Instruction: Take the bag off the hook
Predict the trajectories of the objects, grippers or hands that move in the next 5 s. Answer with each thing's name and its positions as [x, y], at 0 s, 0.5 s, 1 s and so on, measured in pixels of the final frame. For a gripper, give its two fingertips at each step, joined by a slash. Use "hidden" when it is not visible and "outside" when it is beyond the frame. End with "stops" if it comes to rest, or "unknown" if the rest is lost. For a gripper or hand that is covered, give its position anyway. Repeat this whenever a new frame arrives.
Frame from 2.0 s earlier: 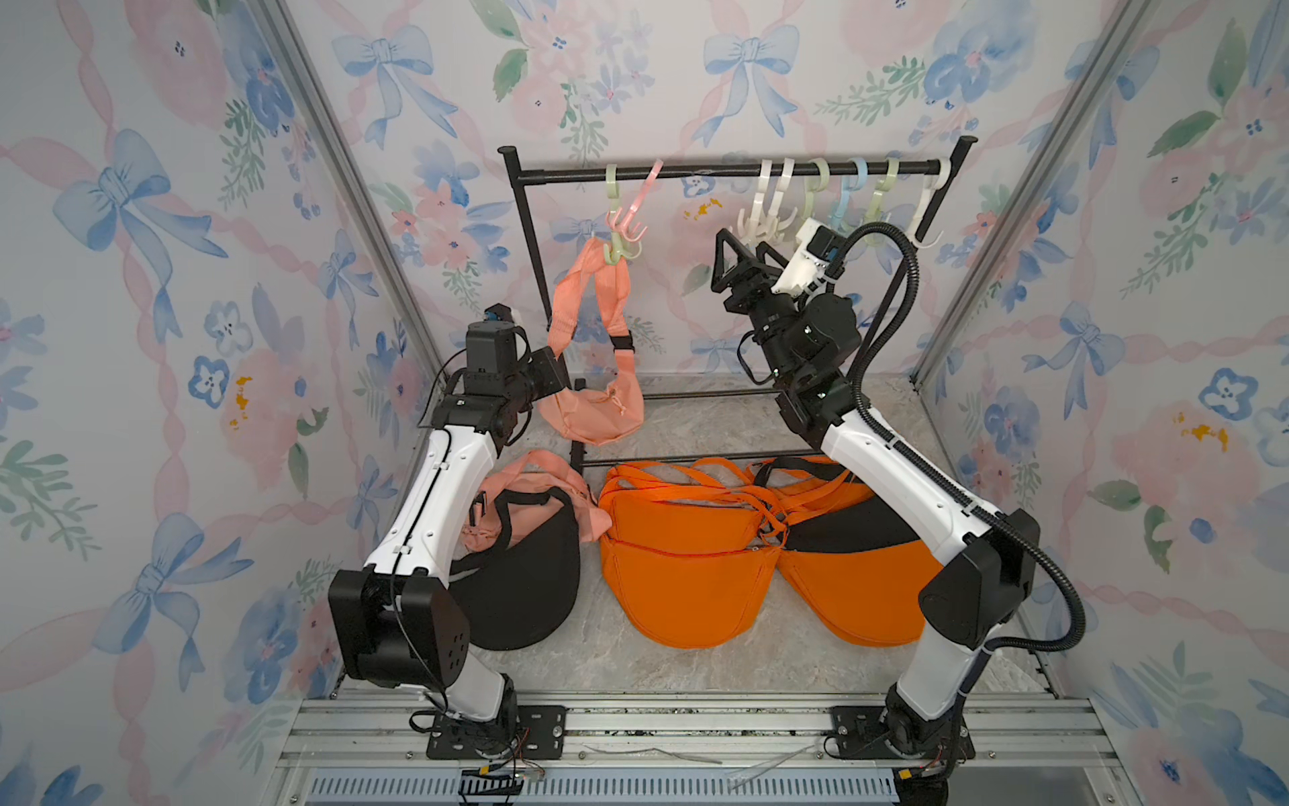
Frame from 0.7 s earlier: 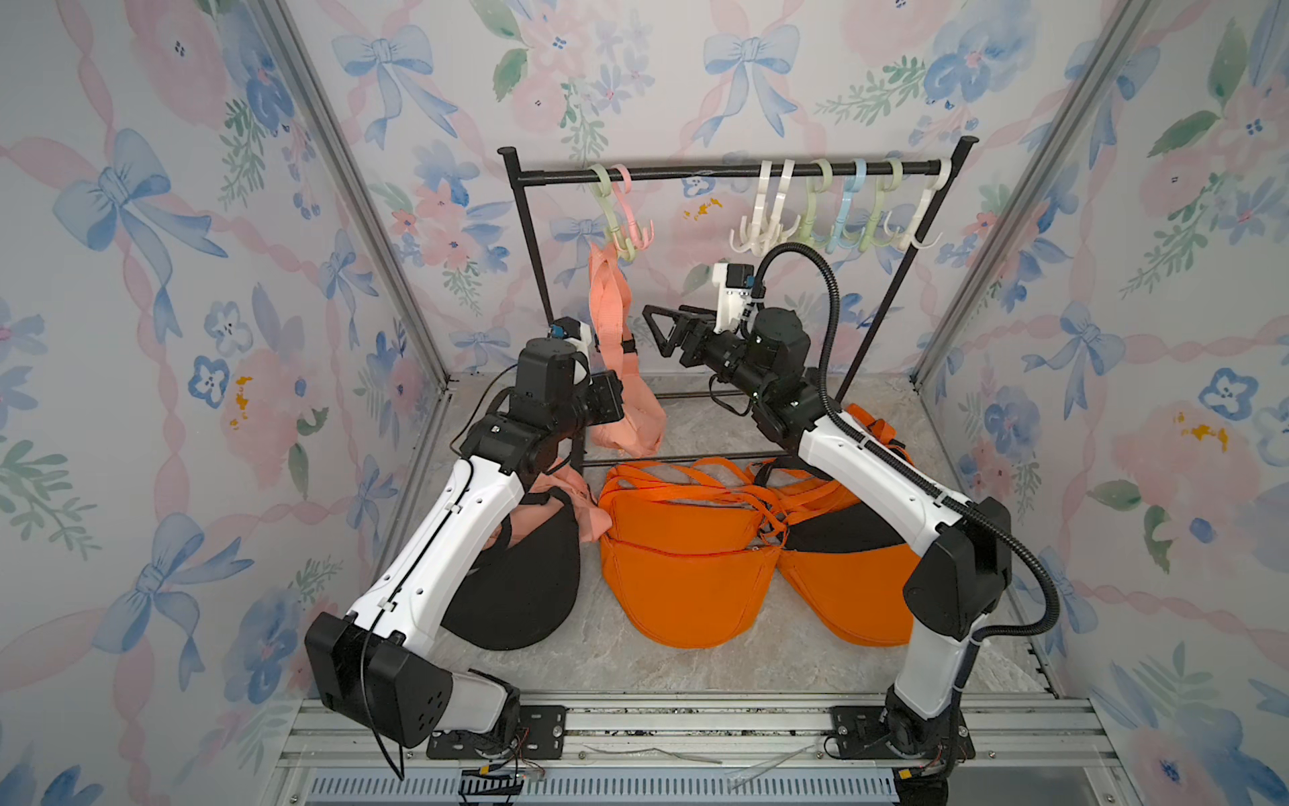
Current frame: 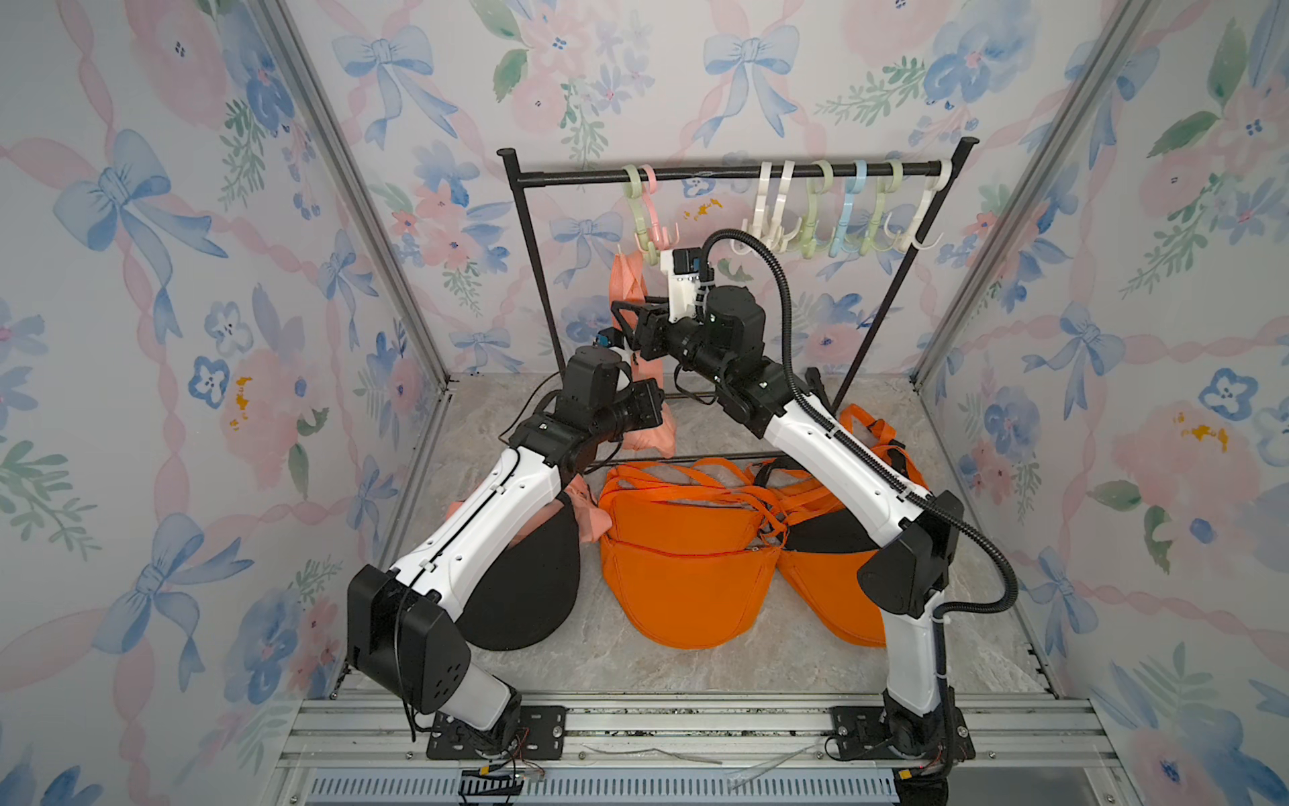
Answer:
pink sling bag: [641, 375] [667, 359] [687, 367] [694, 370] [689, 369] [684, 367] [656, 349] [650, 324] [658, 322] [665, 395] [656, 466]
green plastic hook: [642, 218] [677, 212] [700, 213] [712, 214] [713, 214] [715, 214] [688, 211] [673, 210] stops
pink plastic hook: [655, 210] [689, 206] [719, 207] [733, 208] [734, 208] [735, 208] [729, 206] [725, 206] stops
robot's left gripper: [663, 396]/[664, 396] [630, 407]/[675, 397] [615, 355]/[660, 346] [667, 330]/[692, 329] [685, 313]/[686, 313] [655, 303]/[656, 302] [607, 278]/[609, 278] [608, 256]/[610, 256] [621, 245]/[623, 245] [593, 301]/[595, 301] [554, 367]/[557, 367]
robot's right gripper: [611, 305]/[635, 301] [671, 288]/[672, 288] [698, 291]/[699, 291] [716, 294]/[717, 294] [738, 301]/[738, 301] [732, 300]/[732, 300] [683, 284]/[684, 284] [691, 257]/[692, 257] [702, 245]/[703, 245] [757, 310]/[758, 309] [736, 423]/[737, 421]

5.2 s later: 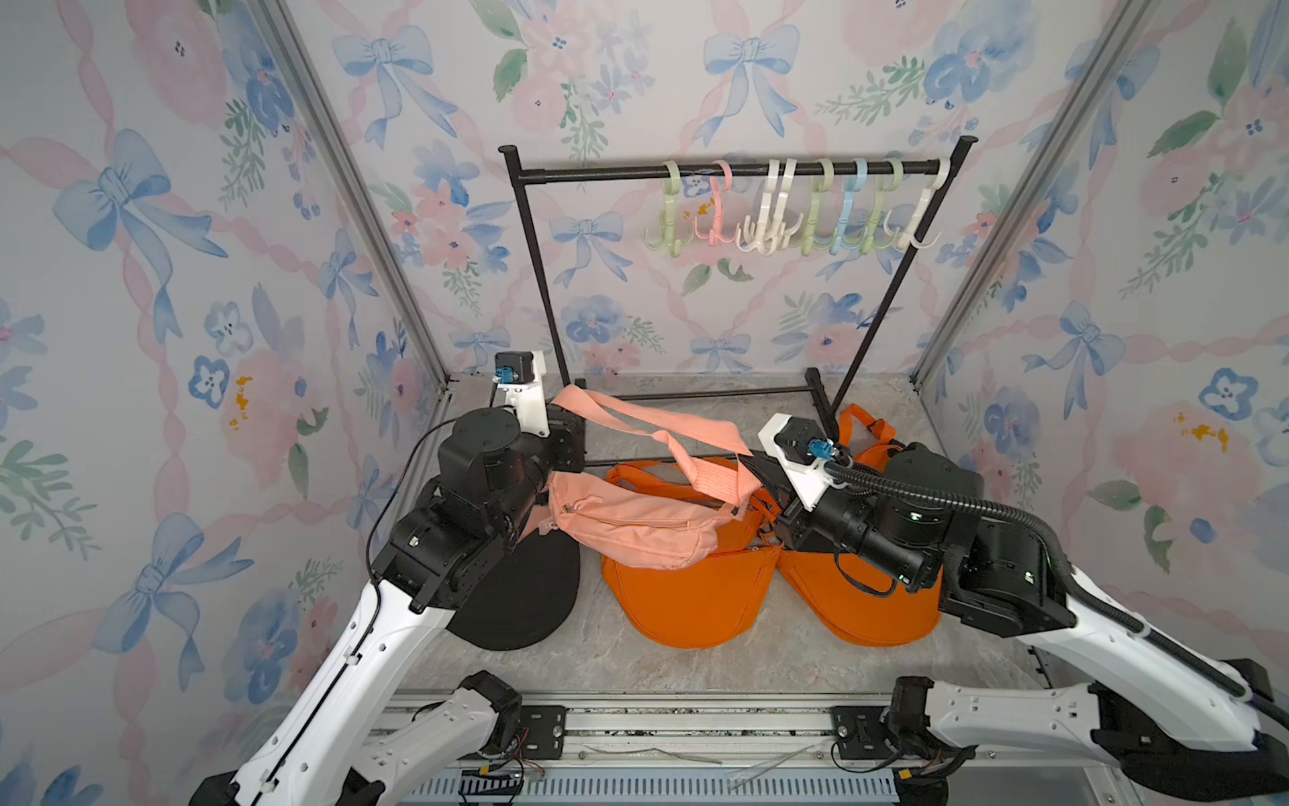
pink sling bag: [644, 498] [665, 548] [677, 592] [682, 604] [675, 605] [682, 580] [687, 551] [694, 556] [697, 590] [687, 611] [690, 602]
orange bag: [689, 556] [689, 556] [689, 556] [689, 556] [688, 554] [686, 539] [688, 528] stops
robot's left gripper: [568, 397]/[570, 397] [574, 463]/[576, 463] [576, 516]/[577, 515] [590, 546]/[591, 546] [590, 560]/[592, 559] [601, 533]/[603, 532] [600, 489]/[601, 488] [613, 479]/[614, 479] [612, 513]/[613, 513] [591, 542]/[593, 541] [547, 555]/[580, 538]
robot's right gripper: [741, 455]/[742, 454] [781, 512]/[781, 510] [759, 539]/[760, 538] [749, 556]/[750, 556] [734, 571]/[735, 570] [736, 540]/[737, 540] [750, 493]/[751, 493] [799, 503]/[800, 503] [793, 527]/[794, 526] [746, 551]/[747, 551] [757, 562]/[778, 561]

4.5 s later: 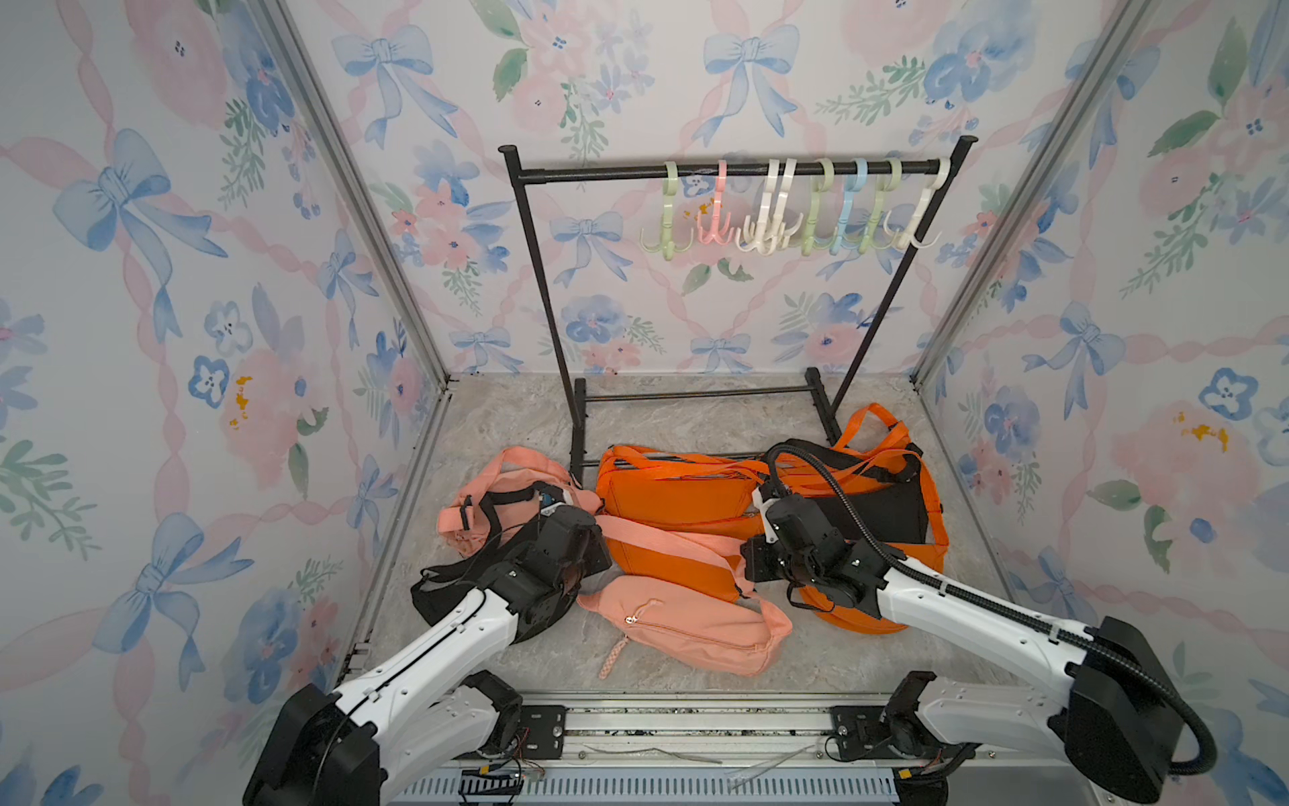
pink sling bag: [687, 611] [690, 602] [692, 594] [699, 588] [694, 607] [694, 612] [695, 611] [691, 612] stops
robot's left gripper: [591, 542]/[593, 541] [547, 555]/[580, 538] [538, 535]/[584, 509] [531, 519]/[578, 492] [551, 545]/[599, 523] [570, 531]/[618, 510] [571, 524]/[617, 500] [577, 524]/[615, 503] [563, 493]/[608, 470] [483, 459]/[540, 439] [485, 493]/[537, 483]
robot's right gripper: [746, 551]/[747, 551] [757, 562]/[778, 561] [778, 531]/[813, 528] [801, 517]/[840, 515] [756, 554]/[803, 545] [739, 525]/[787, 515] [659, 508]/[660, 507] [615, 513]/[616, 513] [626, 506]/[632, 504] [809, 447]/[866, 434] [847, 503]/[902, 510]

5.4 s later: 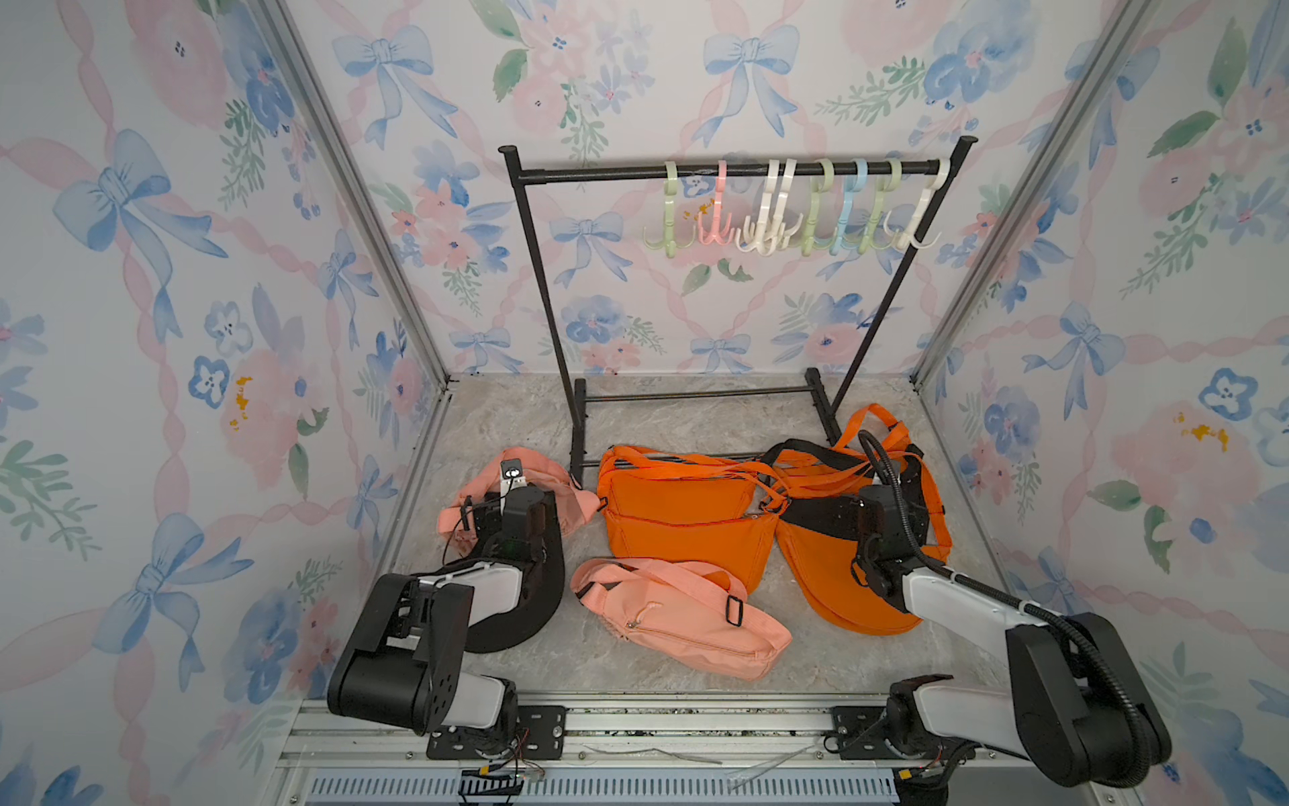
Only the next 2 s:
robot's right gripper: [855, 496]/[908, 506] [854, 477]/[904, 487] [834, 491]/[882, 495] [827, 486]/[873, 487] [827, 486]/[873, 487]

